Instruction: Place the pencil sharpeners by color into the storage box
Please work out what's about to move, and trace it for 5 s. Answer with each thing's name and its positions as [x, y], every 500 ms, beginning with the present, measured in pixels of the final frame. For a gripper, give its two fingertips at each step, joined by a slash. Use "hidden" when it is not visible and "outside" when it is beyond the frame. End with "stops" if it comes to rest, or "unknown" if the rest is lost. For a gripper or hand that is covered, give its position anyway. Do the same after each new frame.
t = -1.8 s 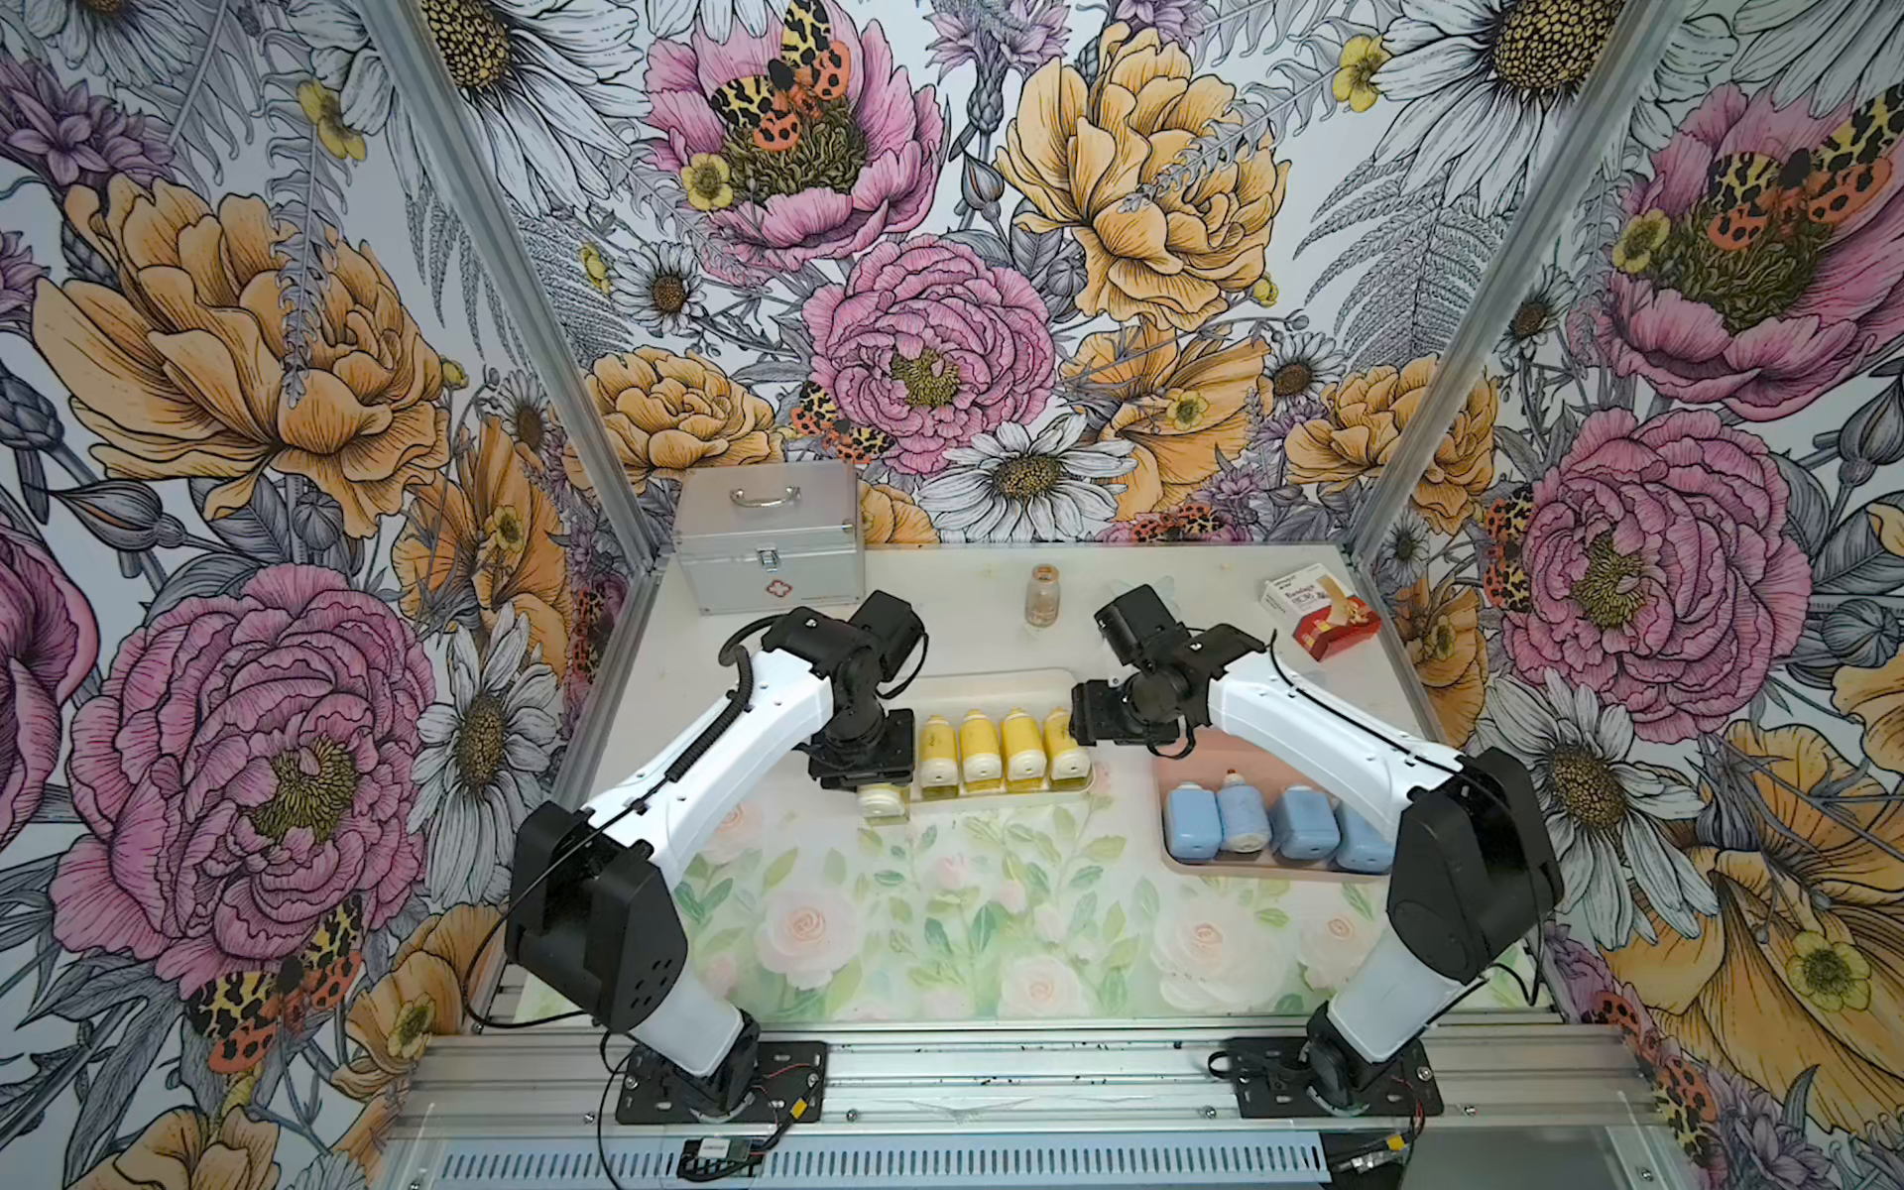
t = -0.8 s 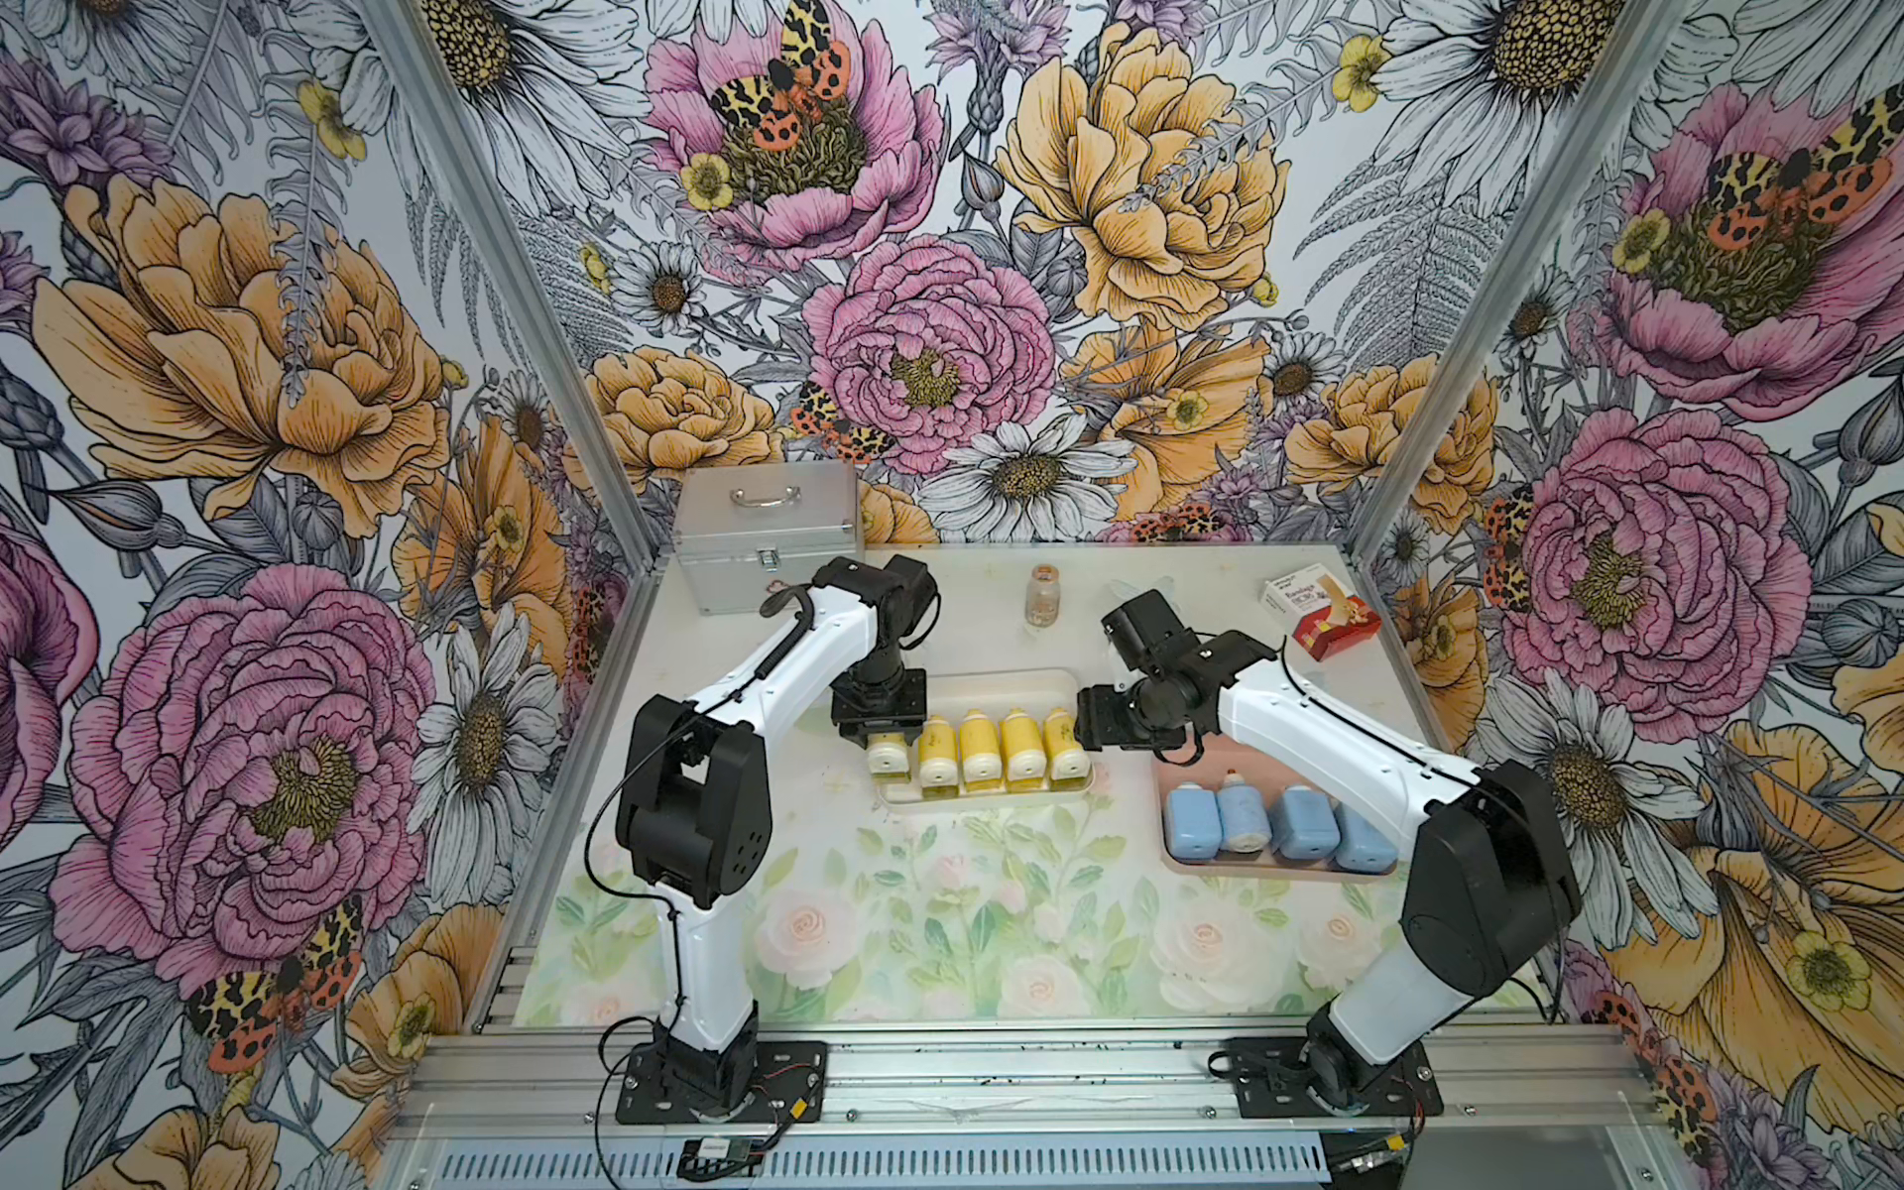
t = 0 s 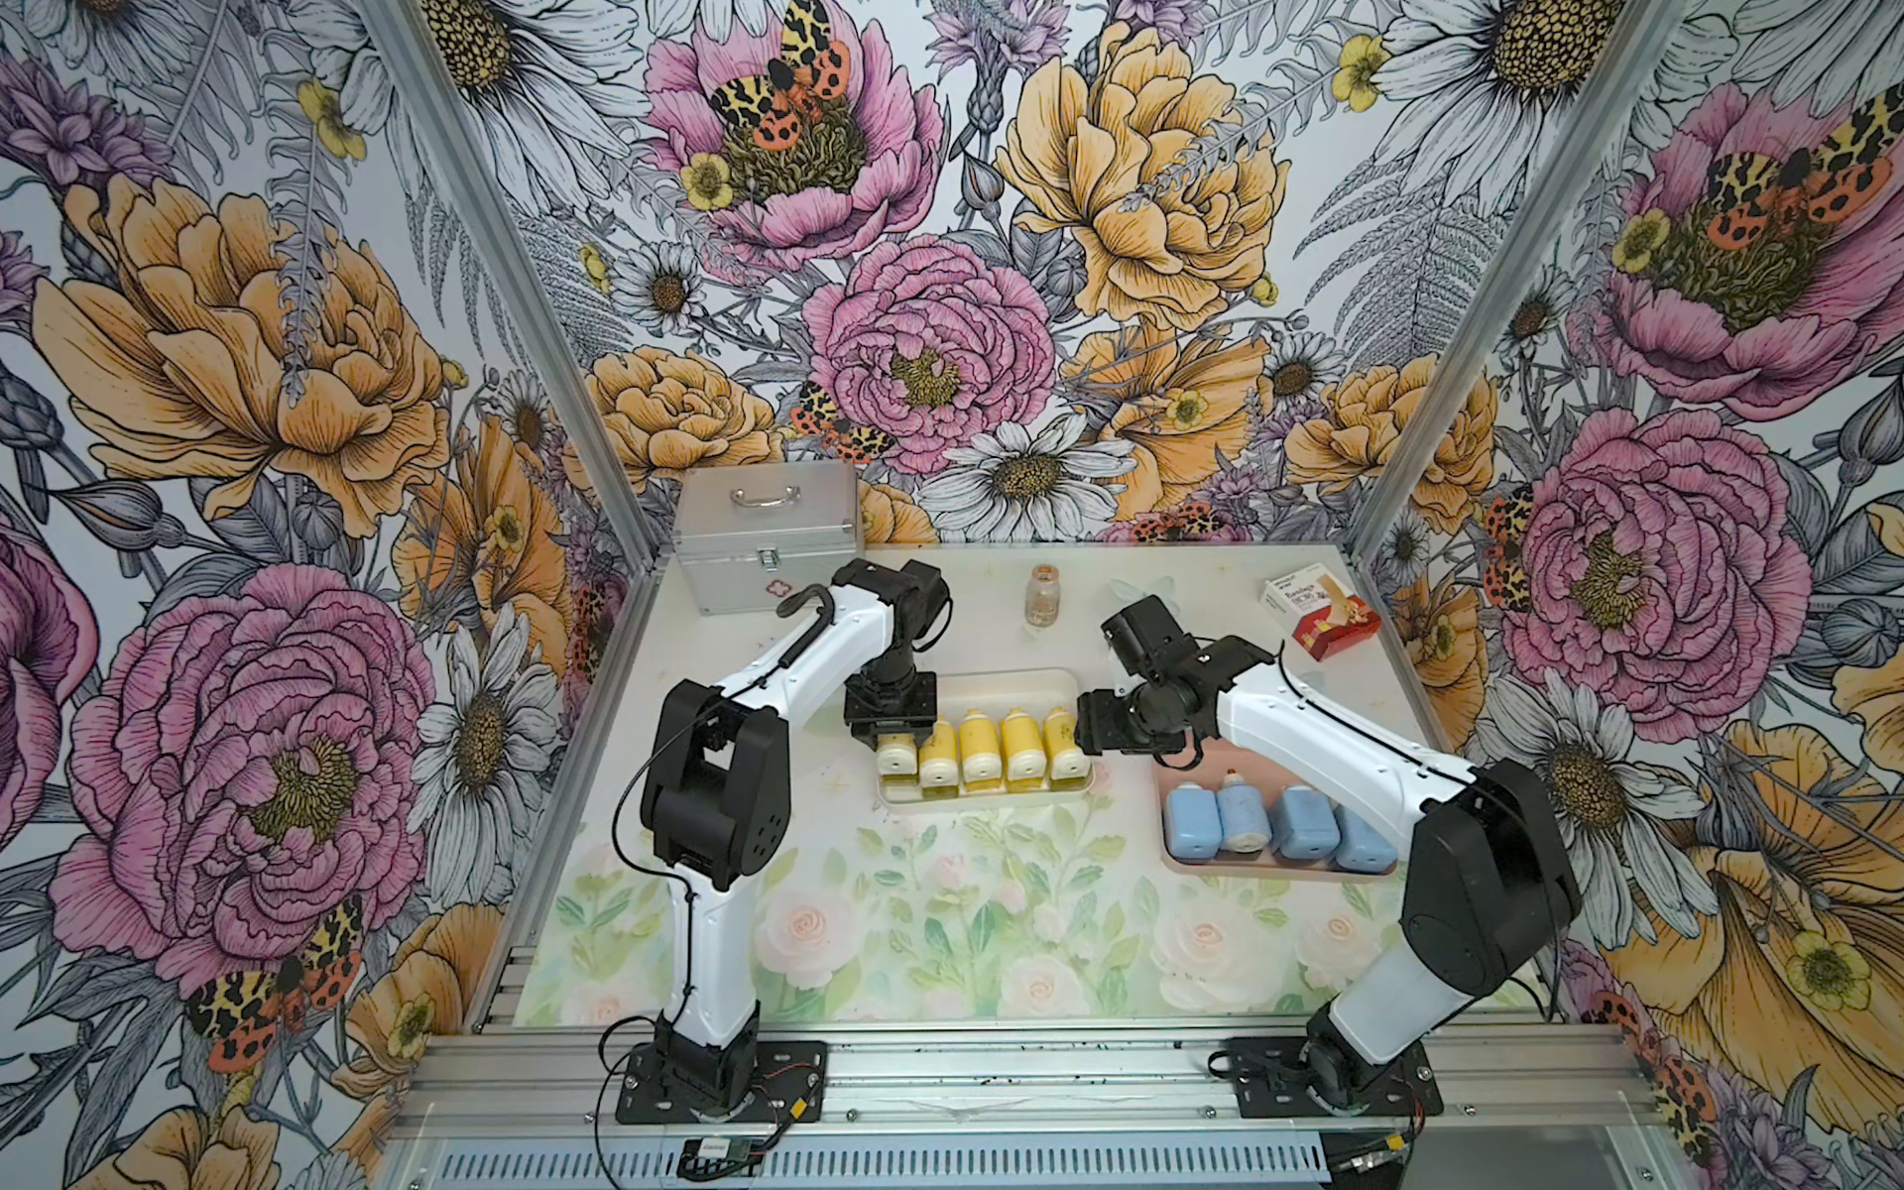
robot's left gripper: [880, 747]/[917, 745] [881, 745]/[918, 743] [883, 752]/[920, 750] [884, 758]/[921, 755] [884, 762]/[921, 759] [883, 762]/[922, 759] [881, 767]/[924, 762] [878, 761]/[922, 756] [876, 752]/[922, 745] [865, 733]/[920, 725] [830, 728]/[909, 717]

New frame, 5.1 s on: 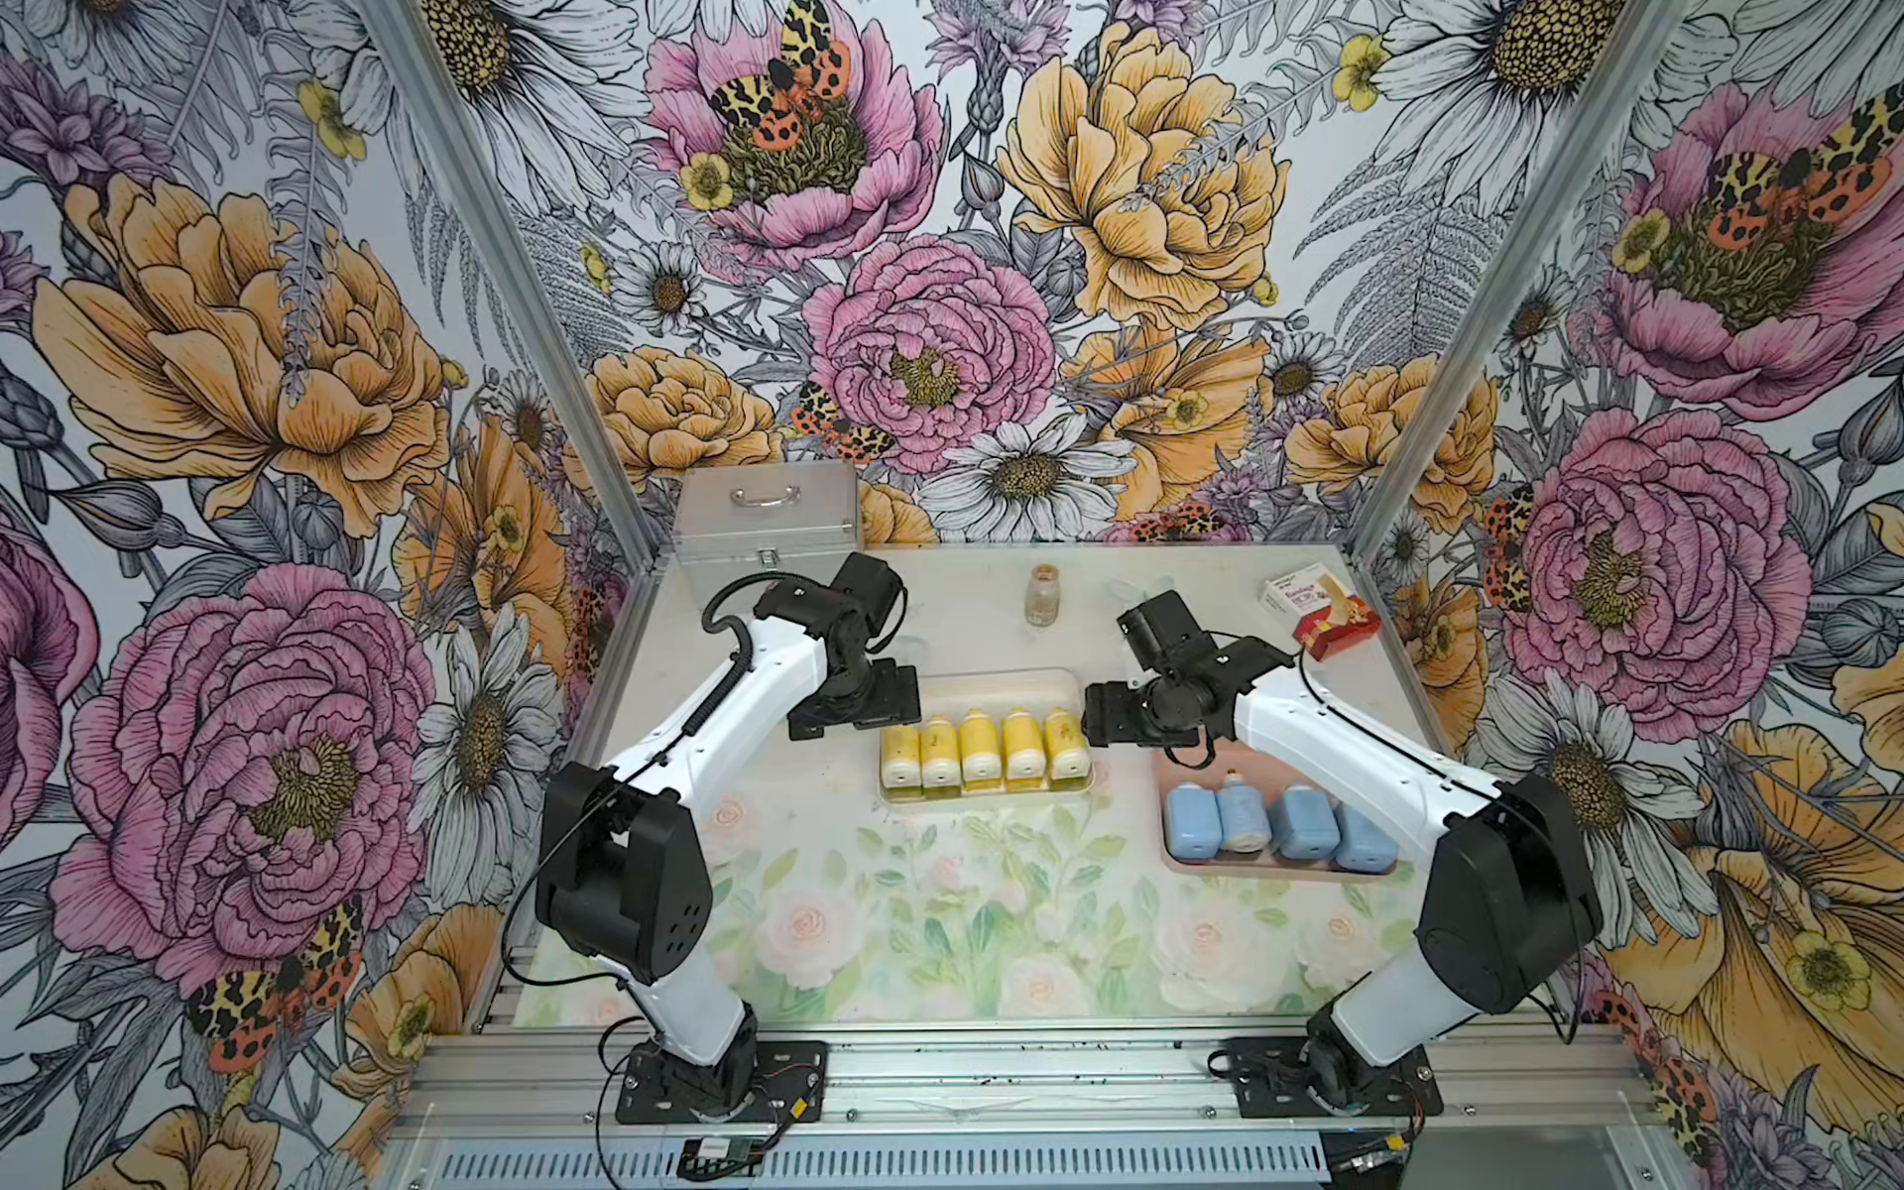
robot's left gripper: [825, 731]/[904, 719] [781, 710]/[858, 690] [727, 692]/[801, 662] [674, 697]/[747, 666] [663, 695]/[737, 666] [684, 698]/[758, 674] [701, 687]/[776, 671] [699, 702]/[775, 686] stops
robot's right gripper: [1085, 726]/[1144, 727] [1092, 717]/[1164, 720] [1100, 692]/[1174, 692] [1120, 652]/[1198, 651] [1158, 617]/[1242, 614] [1185, 621]/[1267, 627] [1209, 637]/[1289, 647] [1224, 644]/[1306, 654] [1247, 663]/[1329, 673] [1244, 684]/[1324, 693] [1246, 681]/[1325, 690]

